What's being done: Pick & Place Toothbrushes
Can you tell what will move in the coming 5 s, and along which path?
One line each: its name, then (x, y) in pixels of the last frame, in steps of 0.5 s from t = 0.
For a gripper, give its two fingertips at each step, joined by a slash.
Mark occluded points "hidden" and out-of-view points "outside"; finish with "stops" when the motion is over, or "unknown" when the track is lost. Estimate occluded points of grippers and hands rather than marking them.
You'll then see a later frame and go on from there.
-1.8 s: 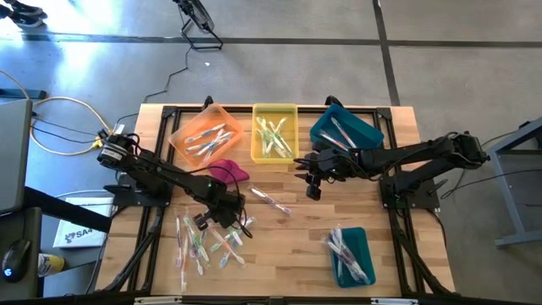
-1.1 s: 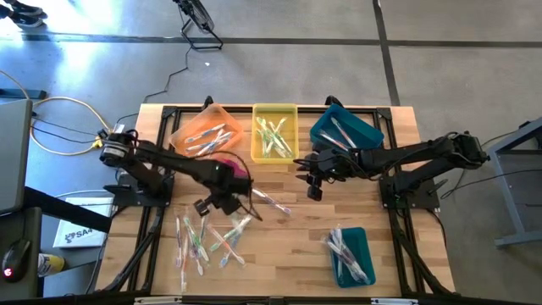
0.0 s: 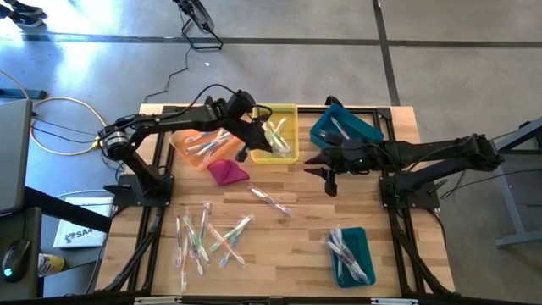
robot's left gripper: (272, 150)/(272, 151) (276, 134)/(276, 134) (271, 134)/(271, 134) (270, 129)/(271, 135) (271, 130)/(273, 137) (285, 136)/(285, 140) (286, 137)/(286, 137) (290, 141)/(290, 141) (293, 141)/(293, 141) (295, 131)/(295, 131) (298, 133)/(298, 133)

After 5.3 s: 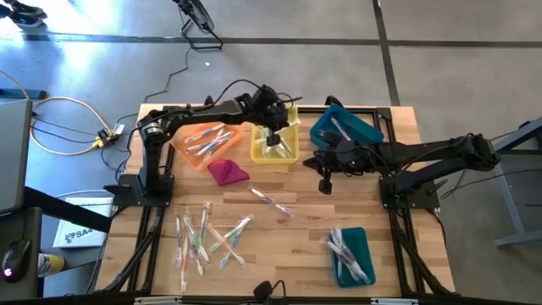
robot's left gripper: (289, 127)/(289, 127) (293, 138)/(293, 138) (299, 147)/(299, 147) (295, 150)/(295, 150) (256, 152)/(256, 152) (228, 155)/(228, 155) (226, 159)/(226, 159) stops
robot's right gripper: (303, 164)/(303, 163) (304, 156)/(304, 156) (309, 157)/(309, 157) (310, 158)/(310, 158) (305, 156)/(305, 156) (290, 153)/(290, 153) (285, 144)/(285, 144) (292, 132)/(292, 132) (285, 121)/(285, 121) (283, 133)/(283, 132) (278, 159)/(278, 159)

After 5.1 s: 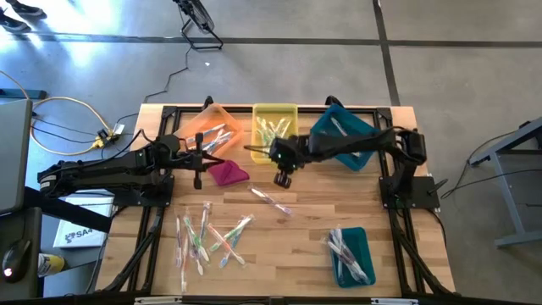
robot's right gripper: (279, 165)/(279, 165) (271, 189)/(271, 189) (277, 203)/(277, 202) (271, 203)/(274, 195) (271, 202)/(274, 194) (275, 205)/(277, 198) (276, 208)/(278, 201) (276, 208)/(278, 201) (275, 209)/(277, 202) (276, 206)/(277, 205) (279, 205)/(279, 205)

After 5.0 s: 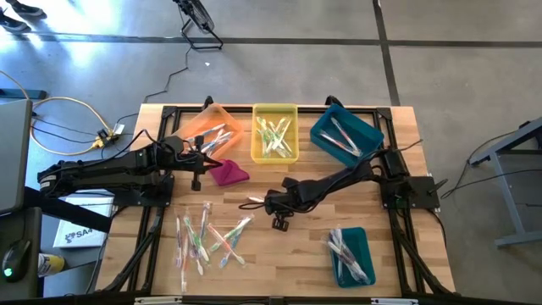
purple wrapped toothbrush: (269, 203) (271, 188) (272, 178) (272, 168) (271, 159) (264, 153) (257, 148) (248, 150) stops
robot's left gripper: (223, 165)/(223, 165) (223, 165)/(223, 165) (224, 162)/(224, 162) (230, 149)/(231, 154) (235, 146)/(235, 153) (239, 147)/(238, 154) (239, 143)/(239, 151) (240, 146)/(240, 154) (247, 148)/(246, 157) stops
robot's right gripper: (279, 205)/(279, 205) (283, 195)/(283, 195) (288, 174)/(288, 173) (286, 163)/(286, 163) (286, 163)/(286, 163) (277, 152)/(277, 151) (272, 150)/(272, 150) (264, 156)/(264, 155) stops

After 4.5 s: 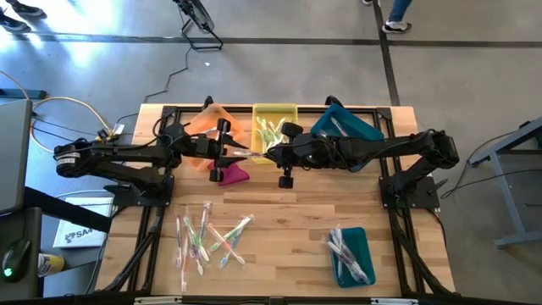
purple wrapped toothbrush: (250, 154) (249, 153) (249, 152) (246, 154) (254, 155) (259, 155) (264, 156) (268, 156) (271, 159) (277, 159) (307, 155)
robot's left gripper: (249, 149)/(247, 158) (248, 151)/(248, 155) (248, 152)/(248, 154) (250, 157)/(250, 158) (261, 158)/(261, 160) (267, 157)/(267, 159) (267, 158)/(267, 159) (268, 156)/(267, 162) (269, 154)/(267, 167) (269, 158)/(267, 171) (255, 144)/(253, 157)
robot's right gripper: (265, 156)/(265, 155) (265, 156)/(265, 156) (267, 150)/(267, 150) (266, 164)/(268, 150) (263, 169)/(264, 155) (265, 169)/(266, 158) (266, 162)/(266, 161) (266, 161)/(266, 160) (266, 161)/(266, 160) (267, 159)/(267, 158) (294, 153)/(294, 152)

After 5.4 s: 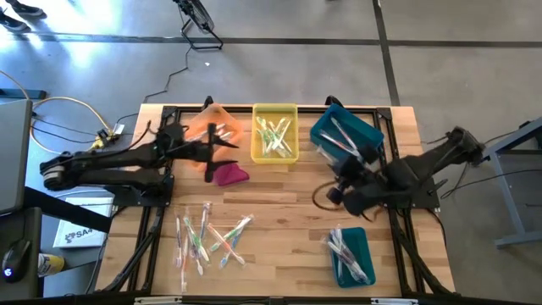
purple wrapped toothbrush: (333, 161) (335, 183) (337, 206) (337, 221) (337, 237) (340, 249) (341, 252) (342, 253) stops
robot's left gripper: (239, 149)/(238, 161) (219, 152)/(220, 165) (218, 154)/(218, 167) (218, 154)/(218, 167) stops
robot's right gripper: (328, 163)/(329, 162) (331, 183)/(331, 183) (333, 209)/(334, 209) (333, 227)/(333, 227) (332, 240)/(332, 240) (336, 251)/(336, 251) (334, 256)/(336, 253) (337, 249)/(340, 244) (326, 222)/(328, 217) (305, 210)/(306, 206) (293, 195)/(293, 192)

